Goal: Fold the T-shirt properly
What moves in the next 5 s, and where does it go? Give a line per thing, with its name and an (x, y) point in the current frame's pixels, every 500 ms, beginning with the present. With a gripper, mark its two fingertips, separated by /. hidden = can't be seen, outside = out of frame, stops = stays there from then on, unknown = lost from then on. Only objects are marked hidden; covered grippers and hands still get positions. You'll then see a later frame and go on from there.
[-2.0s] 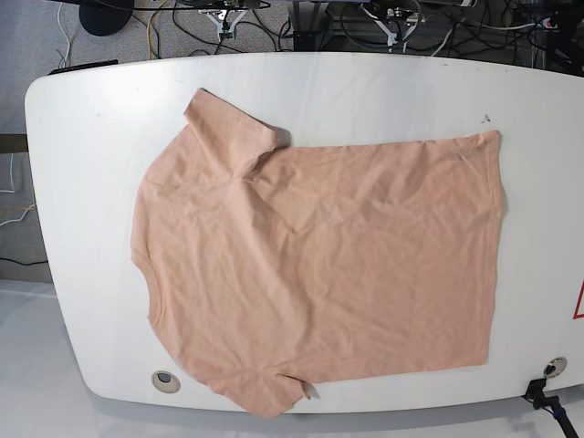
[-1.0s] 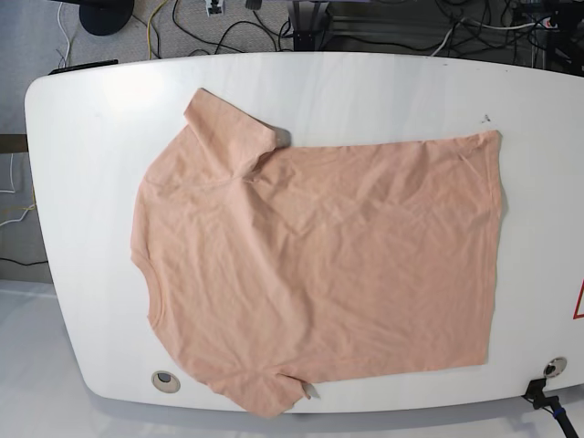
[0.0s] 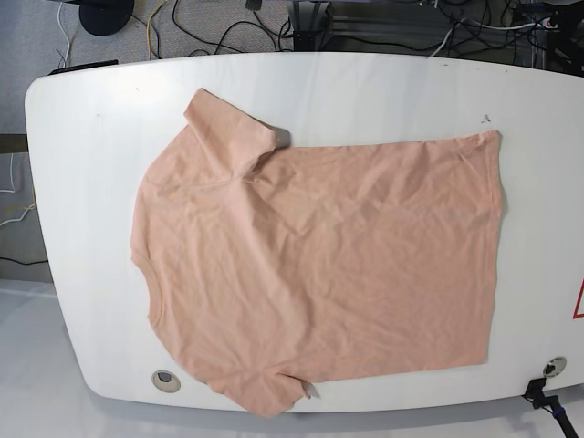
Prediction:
robot's left gripper: outside outside (441, 46)/(440, 46) (434, 70)/(429, 68) (437, 98)/(431, 95) (440, 121)/(428, 115) (474, 138)/(458, 131) (507, 169)/(486, 161) (532, 188)/(510, 179) (531, 189)/(509, 181) (550, 196)/(530, 192)
robot's right gripper: outside outside (117, 28)/(113, 28) (105, 86)/(100, 87) (125, 131)/(119, 132) (116, 148)/(113, 149) (118, 146)/(116, 146) (106, 149)/(104, 149) (149, 131)/(133, 130) (159, 150)/(144, 149) (135, 133)/(118, 130)

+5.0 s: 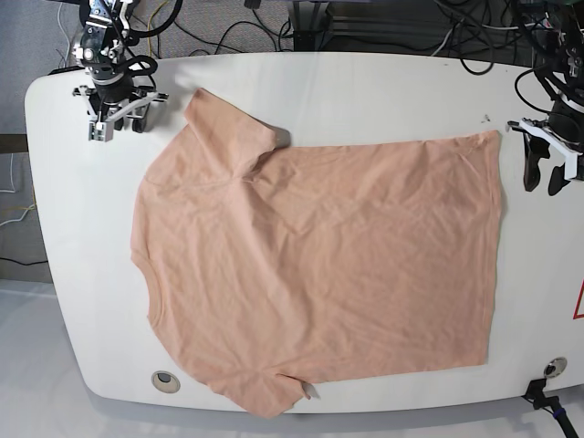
robot's left gripper: (550, 196)/(530, 192) (544, 183)/(525, 180) (548, 175)/(529, 172) (554, 175)/(535, 173) stops
robot's right gripper: (135, 133)/(118, 130) (140, 131)/(122, 126) (148, 130)/(130, 126) (145, 135)/(132, 129) (176, 109)/(165, 102) (198, 98)/(189, 91) (202, 114)/(194, 107) (207, 117)/(198, 109) (212, 121)/(203, 113) (217, 126)/(208, 117) (212, 128)/(212, 127)

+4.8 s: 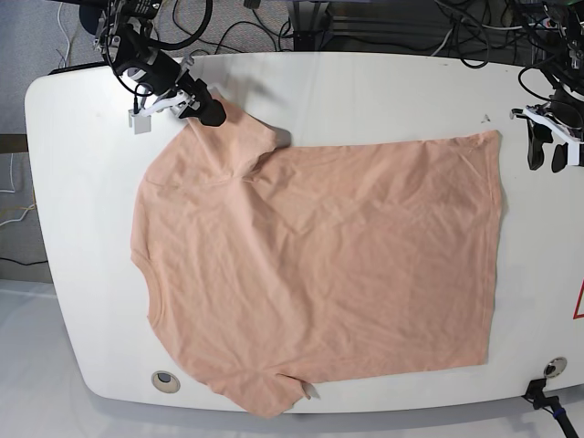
peach T-shirt: (315, 258) (315, 258) (315, 258) (315, 258) (315, 258) (315, 256) (318, 246) (329, 209) (333, 211) (333, 226) (334, 241)
robot's left gripper: (554, 175)/(535, 173) (567, 165)/(551, 166) (544, 151)/(520, 150) (512, 140)/(489, 141) (490, 151)/(467, 152) (485, 166)/(470, 166) (476, 148)/(476, 148) (500, 91)/(500, 91) (499, 122)/(499, 122) (492, 166)/(492, 166) (510, 182)/(510, 182)
robot's right gripper: (217, 128)/(209, 119) (212, 128)/(211, 128) (212, 127)/(212, 127) (212, 127)/(212, 127) (212, 127)/(212, 127) (212, 126)/(212, 126) (209, 118)/(209, 118) (207, 77)/(206, 77) (206, 110)/(206, 110) (203, 166)/(203, 166) (210, 202)/(210, 202)

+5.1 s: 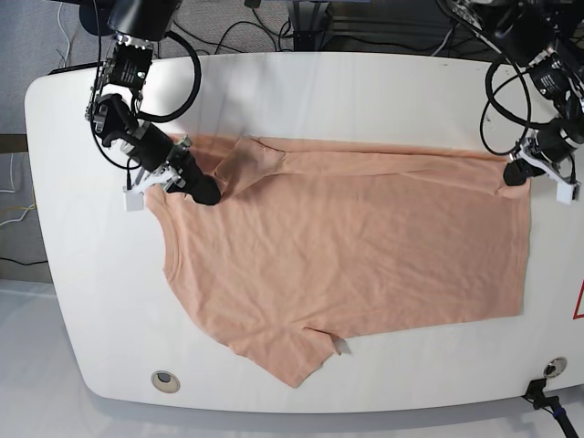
robot's left gripper: (512, 192)/(512, 192) (508, 240)/(508, 240) (512, 240)/(506, 244) (534, 257)/(525, 260) (551, 240)/(538, 238) (517, 213)/(502, 206) (525, 202)/(510, 196) (529, 201)/(514, 196) (544, 199)/(528, 195) (543, 199)/(513, 197) (525, 194)/(510, 194)
robot's right gripper: (211, 209)/(211, 209) (211, 251)/(211, 250) (213, 268)/(213, 267) (198, 306)/(191, 289) (188, 242)/(172, 232) (171, 210)/(141, 212) (165, 183)/(135, 188) (171, 178)/(148, 181) (165, 180)/(163, 180) stops

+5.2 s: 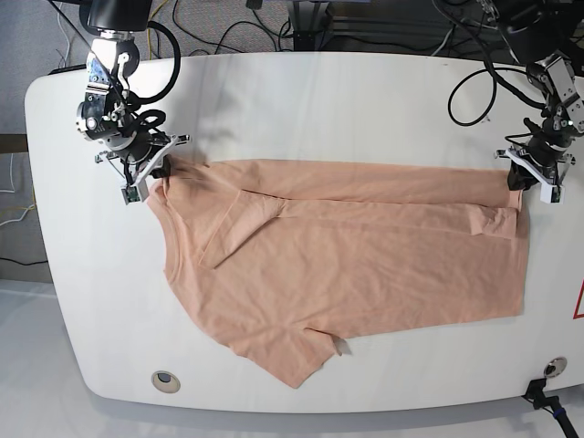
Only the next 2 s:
peach T-shirt: (334, 255) (316, 225) (313, 192) (316, 181) (320, 176)
robot's left gripper: (519, 194)/(514, 193) (508, 157)/(503, 156) (496, 109)/(491, 108) (511, 101)/(506, 100) (522, 105)/(499, 99)
robot's right gripper: (165, 178)/(163, 178) (133, 148)/(131, 149) (133, 103)/(131, 103) (136, 96)/(134, 96) (143, 91)/(128, 94)

